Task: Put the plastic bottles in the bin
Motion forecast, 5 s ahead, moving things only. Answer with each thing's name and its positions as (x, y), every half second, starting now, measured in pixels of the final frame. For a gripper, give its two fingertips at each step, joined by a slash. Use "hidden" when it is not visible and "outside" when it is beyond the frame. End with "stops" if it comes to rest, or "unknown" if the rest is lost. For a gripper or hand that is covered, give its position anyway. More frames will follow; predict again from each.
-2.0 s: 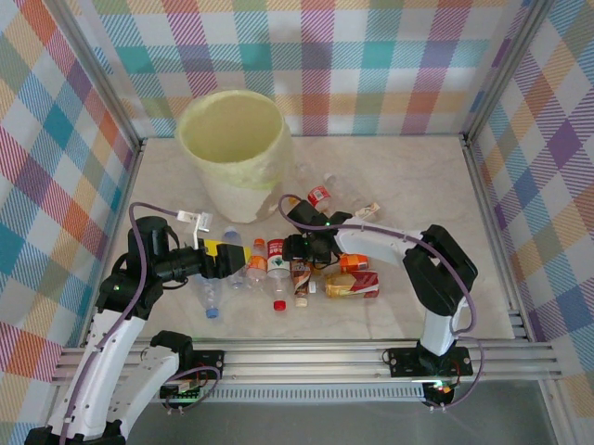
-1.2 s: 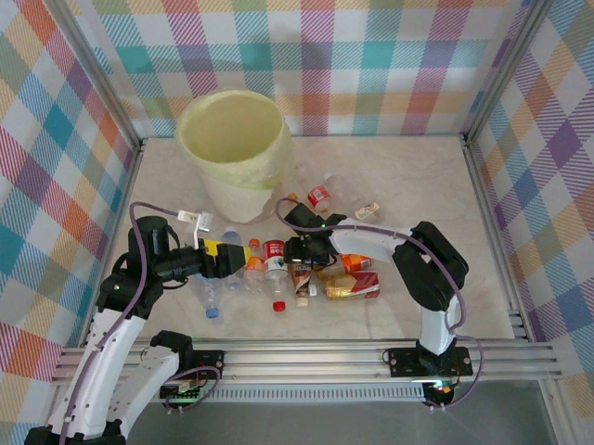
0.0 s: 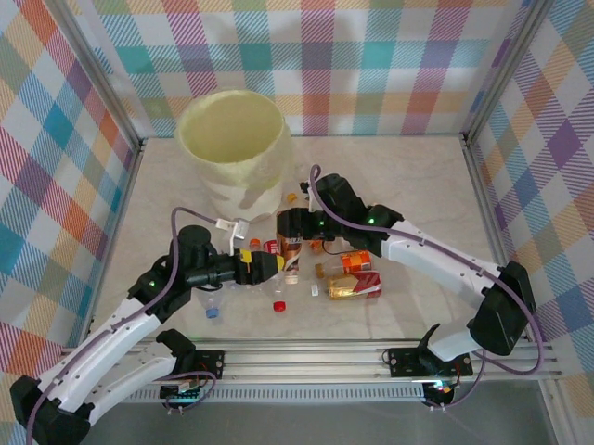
brown-label coffee bottle: (291, 248) (290, 244) (291, 241) (283, 235) (265, 194) (248, 144) (243, 135) (238, 126) (234, 130) hidden hidden
robot's left gripper: (265, 256)/(283, 263) (288, 259)/(302, 264) (291, 258)/(298, 260) (284, 253)/(291, 255) (267, 224)/(275, 225) (248, 169)/(258, 169) (232, 135)/(243, 134) (231, 139)/(242, 138) (229, 152)/(241, 152) (221, 162)/(235, 162) (217, 163)/(242, 163)
robot's right gripper: (280, 222)/(296, 222) (280, 218)/(295, 218) (280, 216)/(296, 216) (281, 209)/(308, 211) (313, 190)/(345, 191) (312, 189)/(346, 178) (306, 187)/(336, 170) (307, 183)/(338, 168) (309, 186)/(340, 171) (312, 196)/(343, 186) (315, 208)/(347, 201)

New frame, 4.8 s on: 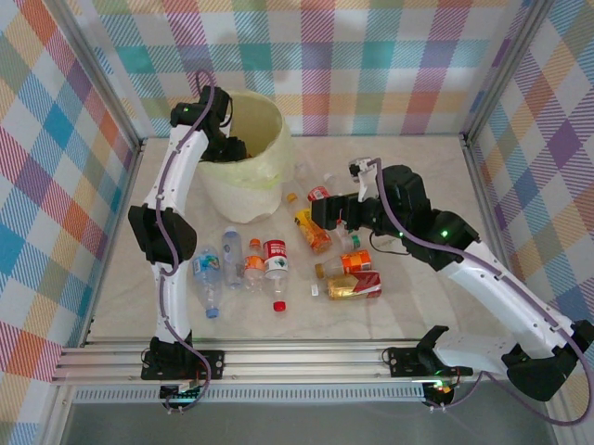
robot's left gripper: (219, 163)/(239, 163) (218, 159)/(244, 158) (202, 135)/(237, 133) (214, 197)/(241, 202) (221, 232)/(243, 241) stops
robot's right gripper: (314, 203)/(346, 195) (317, 215)/(347, 208) (306, 234)/(332, 230) (295, 259)/(316, 257) (279, 280)/(300, 277) (257, 275)/(276, 272) (247, 274)/(266, 273) (243, 274)/(265, 273) (248, 277)/(269, 275) (247, 274)/(268, 272) (250, 273)/(267, 270)

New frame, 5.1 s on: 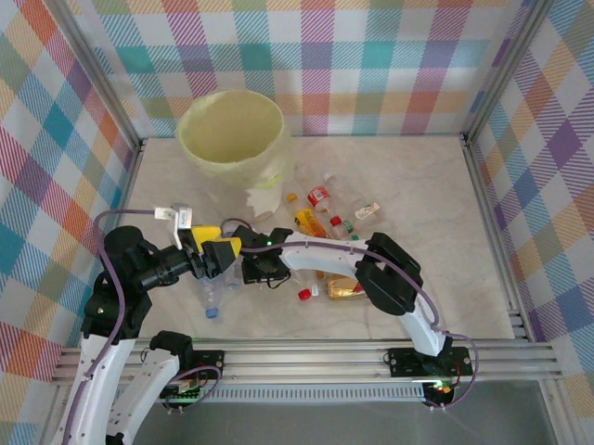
clear bottle with orange cap and label: (255, 262) (271, 249) (294, 231) (286, 229) (279, 229) (276, 227) (272, 207) (263, 157) (243, 125) (240, 131) (238, 139)
robot's left gripper: (220, 228)/(240, 241) (219, 228)/(239, 239) (231, 235)/(247, 231) (255, 240)/(273, 230) (274, 232)/(289, 226) (277, 229)/(286, 226) (268, 205)/(283, 205) (257, 147)/(276, 150) (231, 117)/(250, 117) (229, 126)/(246, 123) (231, 143)/(249, 141)
robot's right gripper: (253, 273)/(269, 270) (271, 265)/(287, 260) (301, 246)/(316, 243) (290, 245)/(302, 242) (283, 248)/(294, 245) (282, 248)/(294, 246) (289, 244)/(306, 238) (319, 225)/(344, 206) (329, 198)/(360, 175) (332, 198)/(365, 177) (336, 213)/(369, 199)

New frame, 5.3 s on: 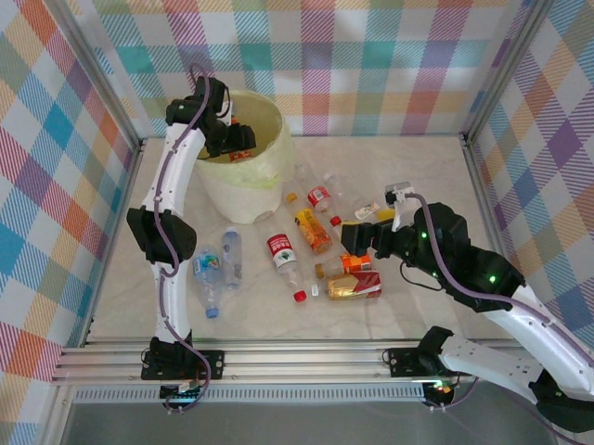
robot's left gripper: (230, 151)/(251, 148) (226, 151)/(254, 148) (210, 130)/(243, 125) (205, 163)/(238, 165) (230, 215)/(257, 219) (252, 231)/(277, 237) (267, 241)/(293, 249) (272, 244)/(298, 253) stops
robot's right gripper: (345, 221)/(379, 211) (353, 239)/(388, 236) (357, 252)/(391, 257) (356, 255)/(381, 266) (345, 251)/(368, 264) (346, 251)/(367, 264) (347, 250)/(370, 267) (346, 247)/(371, 263) (345, 249)/(372, 266) (342, 255)/(367, 273) (344, 251)/(367, 268)

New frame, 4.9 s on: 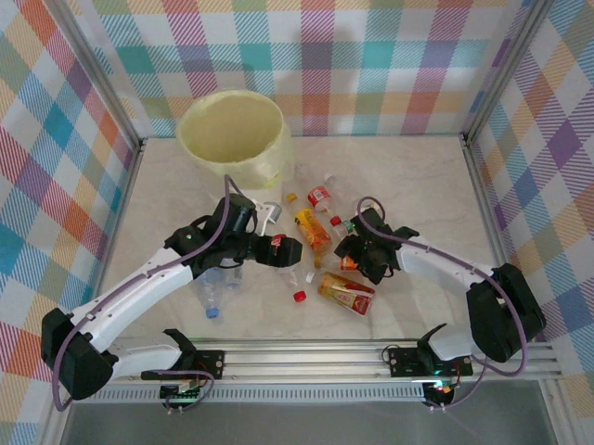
orange-label bottle with gold cap: (343, 261) (350, 258) (355, 258) (355, 262) (355, 267) (352, 268) (348, 257) (347, 243) (340, 237) (337, 235) (317, 206)
gold and red bottle with white cap: (343, 292) (343, 291) (343, 291) (341, 295) (340, 299) stops
robot's left gripper: (275, 245)/(301, 254) (277, 247)/(304, 257) (284, 252)/(310, 262) (291, 257)/(317, 268) (292, 258)/(319, 269) (292, 257)/(319, 269) (294, 256)/(320, 266) (308, 255)/(329, 265) (323, 257)/(338, 264) stops
robot's right gripper: (343, 253)/(366, 270) (349, 245)/(370, 262) (368, 240)/(386, 258) (362, 250)/(383, 268) (360, 249)/(381, 268) (363, 250)/(378, 266) (355, 237)/(368, 250) (354, 214)/(369, 223) (339, 206)/(353, 213) (334, 206)/(347, 213) (331, 203)/(352, 213)

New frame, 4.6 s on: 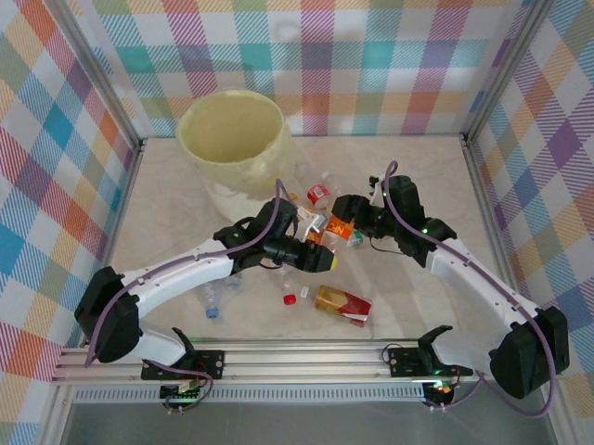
orange-label bottle with gold cap: (337, 235) (312, 199) (288, 164) (265, 133) (248, 124) (241, 123) (242, 142) (242, 155) (239, 157) stops
robot's left gripper: (329, 260)/(337, 264) (325, 256)/(333, 260) (305, 216)/(315, 220) (252, 161)/(265, 162) (237, 144)/(250, 143) (235, 153)/(247, 153) (232, 158)/(249, 158) (231, 152)/(252, 152) (210, 150)/(235, 150) (207, 227)/(233, 226) (222, 266)/(247, 265)
robot's right gripper: (334, 206)/(347, 213) (332, 201)/(355, 210) (340, 196)/(363, 192) (342, 198)/(367, 190) (344, 200)/(370, 193) (344, 204)/(370, 199) (343, 207)/(369, 204) (340, 211)/(365, 207) (336, 217)/(358, 212) (336, 226)/(353, 214) (337, 226)/(357, 215)

